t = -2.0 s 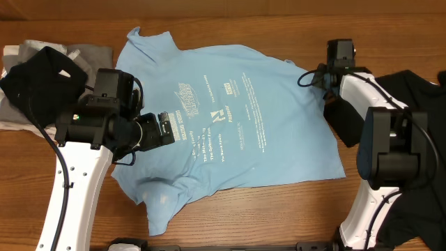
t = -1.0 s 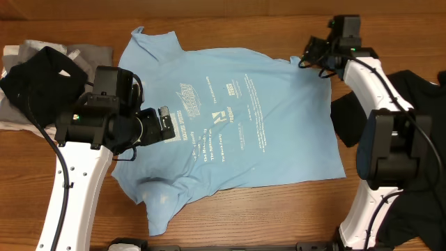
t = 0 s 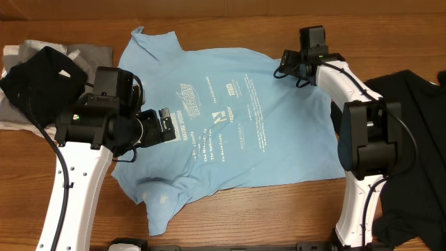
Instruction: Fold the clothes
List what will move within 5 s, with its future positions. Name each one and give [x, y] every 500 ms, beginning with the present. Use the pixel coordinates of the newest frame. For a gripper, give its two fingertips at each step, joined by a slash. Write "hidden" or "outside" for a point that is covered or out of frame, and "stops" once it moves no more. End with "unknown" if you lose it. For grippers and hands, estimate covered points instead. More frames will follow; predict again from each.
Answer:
robot's right gripper: [285, 64]/[306, 69] [284, 66]/[305, 72] [285, 54]/[304, 61] [287, 53]/[305, 60] [287, 51]/[306, 58] [288, 57]/[303, 62] [292, 56]/[299, 59] [297, 55]/[297, 55] [303, 41]/[303, 41] [326, 34]/[327, 34] [330, 20]/[361, 31]

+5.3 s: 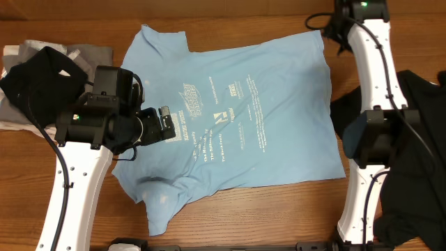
large black garment: [406, 146] [406, 146] [406, 146] [407, 146] [409, 148] [415, 152] stops
robot's left gripper: [137, 139]/[172, 126] [136, 138]/[172, 126] [136, 138]/[172, 126] [136, 138]/[172, 126] [136, 140]/[172, 128] [136, 140]/[172, 128] [136, 138]/[172, 126] [141, 153]/[174, 141] [152, 143]/[152, 143] [152, 140]/[152, 140] [149, 145]/[150, 145]
robot's right gripper: [340, 37]/[370, 54] [369, 81]/[384, 95] [352, 105]/[352, 105] [339, 112]/[339, 112] [355, 115]/[355, 115] [394, 131]/[394, 131] [398, 102]/[419, 125] [334, 79]/[364, 97] [341, 79]/[359, 90] [332, 96]/[332, 96] [324, 99]/[324, 99]

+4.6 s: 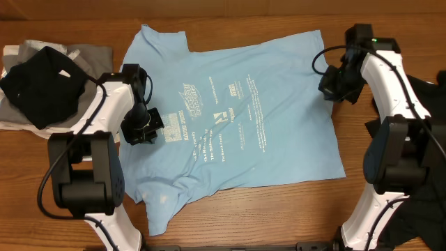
light blue printed t-shirt: [222, 118] [222, 118] [222, 118] [222, 118] [222, 118] [222, 118] [222, 118] [222, 118] [219, 118] [215, 118] [213, 117]
robot's left gripper: [152, 142]/[153, 142] [149, 144]/[149, 144] [140, 142]/[140, 141] [135, 140]/[135, 140] [121, 139]/[121, 139] [117, 134]/[117, 134] [140, 114]/[140, 114] [146, 129]/[146, 129] [137, 131]/[138, 131] [124, 127]/[124, 127] [129, 116]/[136, 114]
robot's right gripper: [326, 98]/[326, 98] [323, 100]/[324, 100] [320, 104]/[320, 104] [314, 110]/[314, 110] [316, 110]/[316, 110] [316, 110]/[317, 110] [316, 109]/[318, 110] [316, 109]/[318, 110] [317, 108]/[318, 109] [318, 107]/[319, 107] [316, 84]/[341, 98]

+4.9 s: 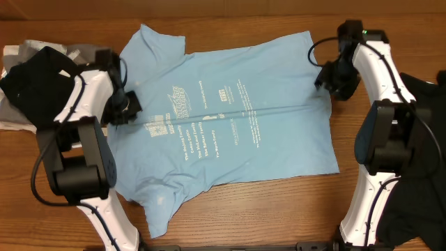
robot's left gripper: [129, 122]/[133, 120] [112, 97]/[149, 85] [104, 127]/[144, 113] [124, 150]/[162, 139] [170, 187]/[196, 184] [184, 197]/[207, 196] [184, 195]/[207, 195] [184, 193]/[208, 193] [184, 193]/[209, 192] stops
robot's right gripper: [318, 89]/[335, 98] [332, 83]/[365, 100] [359, 93]/[395, 117] [349, 107]/[382, 130] [347, 102]/[378, 126] [336, 125]/[365, 148] [318, 139]/[344, 162] [313, 149]/[334, 170] [321, 122]/[343, 146] [318, 126]/[331, 136] [320, 136]/[321, 136]

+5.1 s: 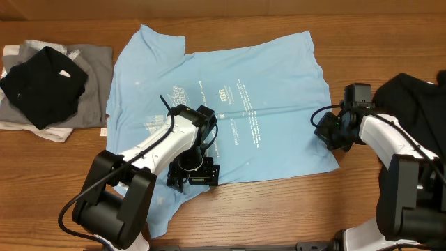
robot's right gripper: [320, 136]/[320, 137] [314, 128]/[315, 129] [270, 125]/[293, 136] [321, 114]/[347, 134] [322, 147]/[342, 167] [303, 144]/[315, 163] [305, 140]/[313, 154] [314, 146]/[314, 146] [337, 137]/[337, 137] [341, 156]/[344, 159] [345, 144]/[359, 158]

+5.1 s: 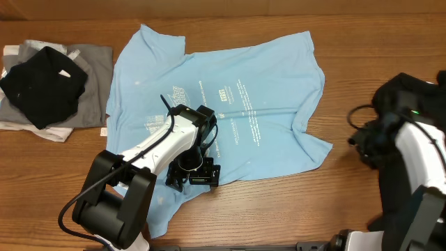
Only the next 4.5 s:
light blue printed t-shirt: [211, 116] [211, 116] [211, 116] [211, 116] [213, 117] [217, 119] [223, 121] stops
robot's left gripper: [182, 191]/[212, 192] [182, 191]/[213, 191] [182, 191]/[213, 191] [182, 191]/[213, 192] [181, 191]/[212, 192] [181, 191]/[213, 192] [181, 191]/[213, 192] [188, 185]/[213, 185] [178, 158]/[178, 158] [170, 158]/[170, 158]
robot's right gripper: [350, 147]/[362, 160] [330, 144]/[338, 157] [325, 142]/[331, 154] [322, 144]/[326, 151] [338, 149]/[338, 149] [350, 163]/[350, 163] [362, 159]/[378, 180] [357, 123]/[364, 130] [319, 124]/[319, 124] [323, 122]/[323, 122]

